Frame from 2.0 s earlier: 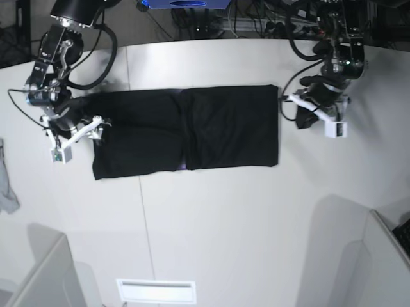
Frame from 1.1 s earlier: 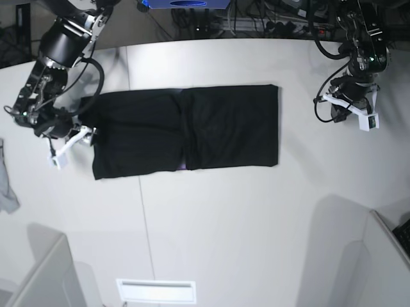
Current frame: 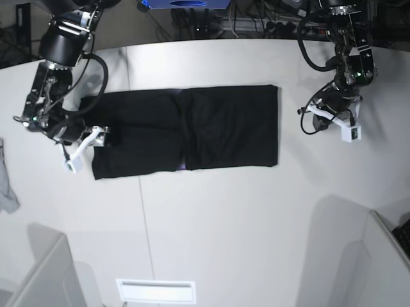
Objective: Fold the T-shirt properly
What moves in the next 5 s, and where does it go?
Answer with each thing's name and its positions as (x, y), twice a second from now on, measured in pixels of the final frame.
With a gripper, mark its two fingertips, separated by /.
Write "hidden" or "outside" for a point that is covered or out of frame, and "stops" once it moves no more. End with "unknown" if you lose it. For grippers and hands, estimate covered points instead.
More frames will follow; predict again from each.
black T-shirt with orange and purple print: (186, 130) (186, 131) (186, 132) (199, 131) (213, 130) (224, 128) (228, 127) stops
robot's left gripper: (316, 130)/(316, 130) (284, 131)/(284, 131) (256, 132)/(256, 132) (260, 132)/(260, 132) (266, 132)/(266, 132) (268, 132)/(268, 132) (270, 130)/(270, 130) (270, 130)/(270, 130) (283, 126)/(282, 126) (326, 110)/(326, 110) (362, 98)/(362, 98)
robot's right gripper: (118, 144)/(99, 142) (112, 140)/(110, 140) (119, 152)/(117, 152) (151, 160)/(149, 160) (198, 149)/(196, 150) (222, 144)/(220, 145) (241, 141)/(239, 142) (255, 133)/(252, 134) (251, 140)/(248, 140) (252, 137)/(250, 138) (260, 135)/(242, 138)

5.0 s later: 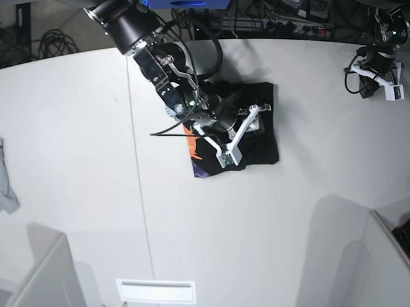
black T-shirt with orange and purple print: (231, 127) (231, 127) (234, 126) (235, 124) (235, 124) (235, 124) (230, 121) (221, 116) (200, 109) (197, 109) (195, 108)
robot's left gripper: (362, 98)/(362, 98) (362, 98)/(362, 98) (357, 96)/(357, 96) (315, 114)/(315, 114) (303, 128)/(276, 129) (277, 128)/(252, 129) (262, 123)/(259, 123) (247, 131)/(244, 128) (216, 135)/(214, 131) (197, 134)/(197, 129) (194, 137)/(194, 132)
robot's right gripper: (260, 135)/(242, 138) (283, 132)/(263, 138) (329, 138)/(310, 154) (188, 159)/(188, 159) (168, 136)/(168, 136) (150, 138)/(150, 138) (116, 134)/(115, 134) (91, 113)/(91, 113) (75, 91)/(75, 91) (80, 86)/(80, 86) (83, 87)/(83, 87)

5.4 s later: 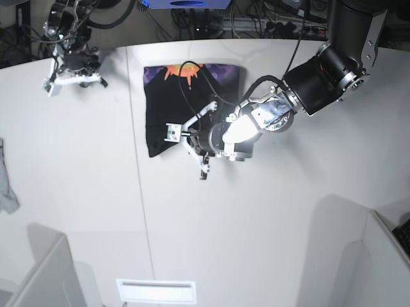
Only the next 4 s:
robot's left gripper: (188, 136)/(189, 132) (188, 152)/(191, 132) (185, 201)/(186, 165) (229, 169)/(229, 169) (255, 89)/(255, 89) (271, 14)/(271, 14) outside (273, 2)/(273, 2) (278, 3)/(278, 3)
robot's right gripper: (84, 88)/(83, 88) (84, 89)/(84, 88) (84, 89)/(84, 88) (92, 100)/(92, 99) (97, 69)/(97, 69) (126, 12)/(125, 12) outside outside (134, 8)/(134, 8)

